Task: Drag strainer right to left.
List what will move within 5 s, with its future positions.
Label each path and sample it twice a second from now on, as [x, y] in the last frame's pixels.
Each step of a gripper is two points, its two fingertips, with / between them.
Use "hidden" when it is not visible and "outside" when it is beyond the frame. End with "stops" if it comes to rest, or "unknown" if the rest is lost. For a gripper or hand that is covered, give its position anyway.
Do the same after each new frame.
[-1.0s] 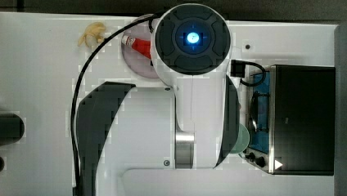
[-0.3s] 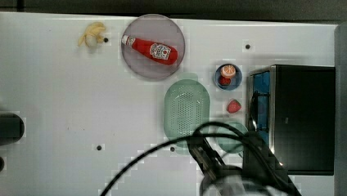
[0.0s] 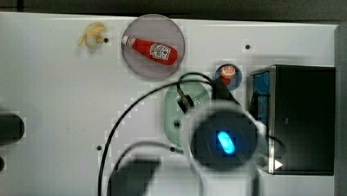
green oval strainer: [187, 113] [187, 113] [187, 113] [183, 114] [177, 115] [159, 118] [143, 117] [126, 116] [109, 115] [86, 115] [70, 116]
gripper: [207, 139]/[187, 109] [182, 137]/[174, 112] [176, 132]/[172, 109] [169, 130]/[167, 109] [165, 130]/[164, 109] [144, 134]/[143, 112] [128, 134]/[128, 112] [110, 128]/[111, 106] [95, 127]/[96, 105] [76, 126]/[78, 104] [54, 132]/[53, 111]

